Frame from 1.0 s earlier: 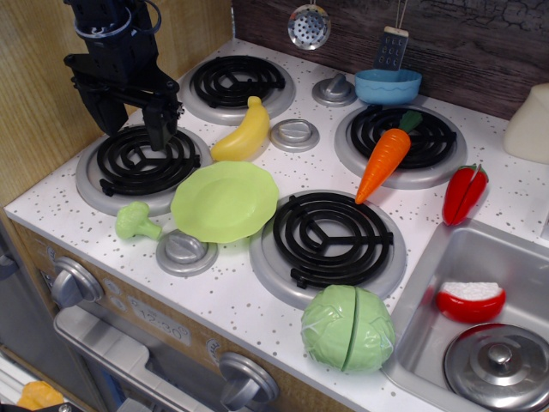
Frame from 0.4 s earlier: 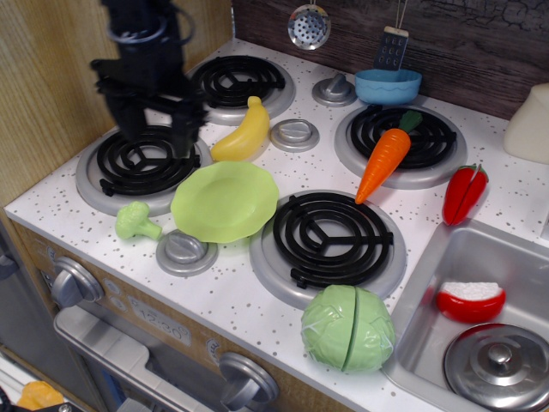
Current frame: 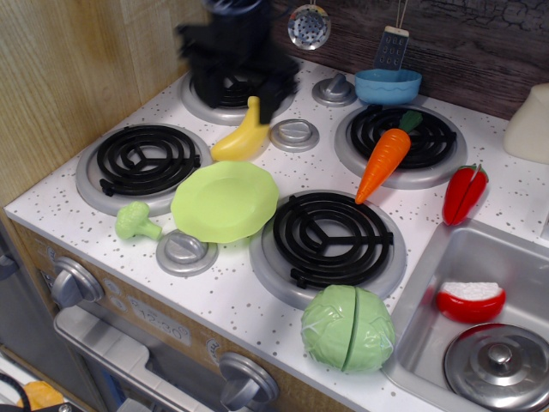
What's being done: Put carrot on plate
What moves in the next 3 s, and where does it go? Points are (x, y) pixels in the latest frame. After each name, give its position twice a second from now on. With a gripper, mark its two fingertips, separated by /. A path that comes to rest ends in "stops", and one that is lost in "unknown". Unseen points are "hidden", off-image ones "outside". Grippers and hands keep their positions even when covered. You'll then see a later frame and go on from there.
orange toy carrot: (387, 156) (387, 156) (387, 156) (383, 156) (368, 152) (320, 135) (262, 162)
black robot gripper: (211, 107)/(266, 123) (312, 111)/(367, 130) (364, 151)/(418, 167) (358, 170)/(399, 182) (343, 171)/(379, 185) (293, 153)/(331, 167) (237, 178)/(277, 190)

